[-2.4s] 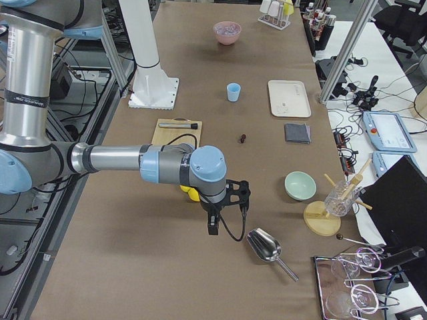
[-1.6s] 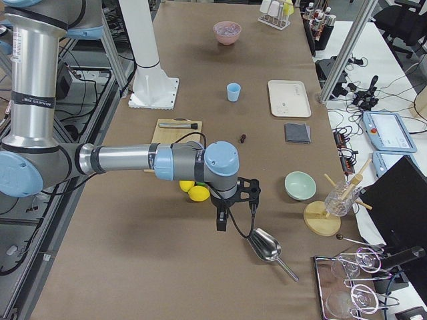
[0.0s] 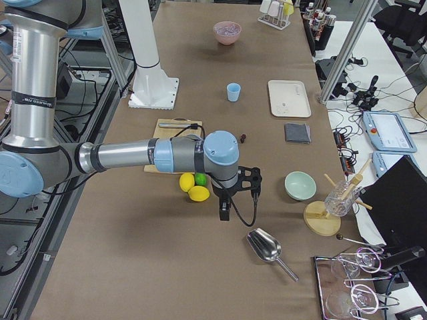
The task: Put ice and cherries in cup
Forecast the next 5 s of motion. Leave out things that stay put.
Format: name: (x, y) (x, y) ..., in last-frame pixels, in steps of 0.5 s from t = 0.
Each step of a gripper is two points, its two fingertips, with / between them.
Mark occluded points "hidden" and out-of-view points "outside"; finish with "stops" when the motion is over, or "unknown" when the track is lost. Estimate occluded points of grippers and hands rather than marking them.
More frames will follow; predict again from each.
robot's left gripper: outside outside outside outside outside outside outside outside/(239, 1) (236, 9)/(232, 15) (233, 18)/(228, 23) (233, 24)/(228, 29)
robot's right gripper: (228, 193)/(226, 217) (227, 193)/(226, 217) (225, 191)/(223, 215) (227, 190)/(226, 214) (231, 187)/(230, 211) (232, 186)/(231, 209) stops

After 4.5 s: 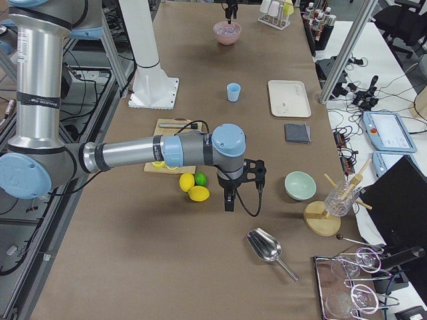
clear ice cube: (229, 33) (229, 33) (229, 33) (229, 33) (229, 33) (229, 33) (229, 33) (231, 31) (232, 30) (236, 31) (243, 35)
robot's left gripper: (233, 18)/(228, 23) (234, 24)/(228, 30) (234, 27)/(229, 32) (234, 28)/(229, 33) (232, 30)/(227, 35) (231, 31)/(226, 36) (230, 34)/(228, 36) (229, 34)/(228, 36) (228, 32)/(227, 34) (237, 21)/(235, 22) (248, 19)/(247, 20)
robot's right gripper: (231, 185)/(231, 208) (232, 184)/(231, 207) (233, 183)/(232, 206) (233, 183)/(232, 206) (233, 183)/(232, 206) (233, 182)/(233, 205) (234, 181)/(233, 204) (234, 180)/(233, 203) stops

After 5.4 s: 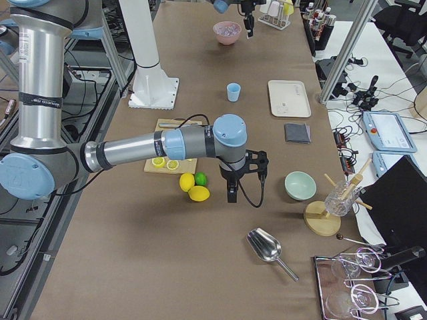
clear ice cube: (249, 37) (242, 59) (236, 81) hidden hidden hidden hidden hidden hidden hidden hidden
robot's left gripper: (250, 37)/(248, 38) (239, 69)/(238, 69) (237, 82)/(236, 83) (237, 85)/(236, 86) (240, 72)/(237, 76) (240, 37)/(236, 43) (232, 16)/(227, 23) (228, 13)/(226, 20) (228, 15)/(230, 22) (232, 20)/(235, 27) (231, 22)/(233, 28)

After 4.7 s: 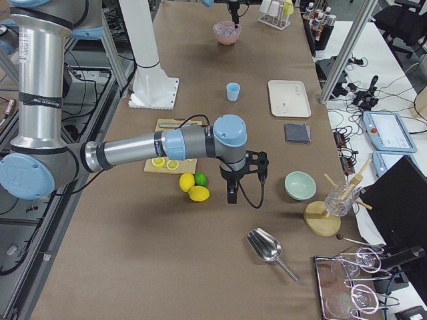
clear ice cube: (231, 31) (231, 31) (231, 31) (231, 31) (231, 31) (231, 31) (231, 31) (233, 28) (238, 23) (241, 23) (238, 42)
robot's left gripper: (232, 21)/(234, 28) (230, 21)/(232, 28) (229, 22)/(231, 28) (227, 23)/(228, 29) (226, 23)/(228, 30) (227, 25)/(229, 31) (228, 26)/(229, 30) (228, 27)/(229, 29) (232, 21)/(232, 23) (243, 17)/(244, 19) (254, 37)/(254, 38)

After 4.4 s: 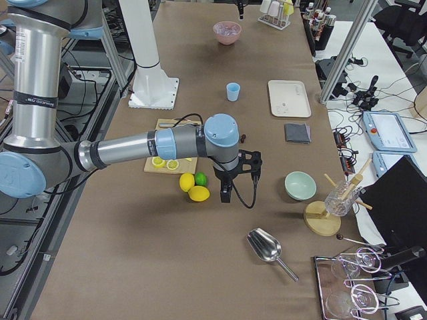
clear ice cube: (242, 19) (239, 38) (236, 58) (233, 77) (233, 82) (233, 85) hidden hidden hidden hidden hidden
robot's left gripper: (240, 17)/(240, 18) (254, 32)/(254, 33) (244, 58)/(243, 59) (233, 76)/(232, 77) (236, 83)/(235, 85) (234, 80)/(232, 85) (241, 42)/(238, 49) (242, 11)/(236, 20) (234, 10)/(229, 18) (233, 15)/(229, 23) (230, 24)/(227, 31)

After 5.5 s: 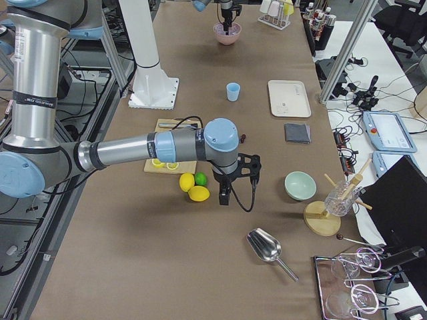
clear ice cube: (225, 33) (225, 33) (225, 33) (225, 33) (225, 33) (226, 32) (227, 29) (230, 38) (234, 50) (238, 62) (236, 72)
robot's left gripper: (229, 27)/(225, 34) (228, 27)/(225, 34) (227, 28)/(224, 33) (226, 29)/(224, 33) (226, 29)/(224, 34) (225, 31)/(224, 33) (226, 28)/(225, 30) (235, 22)/(233, 24) (250, 34)/(249, 35) (242, 61)/(240, 62) (234, 76)/(233, 78)

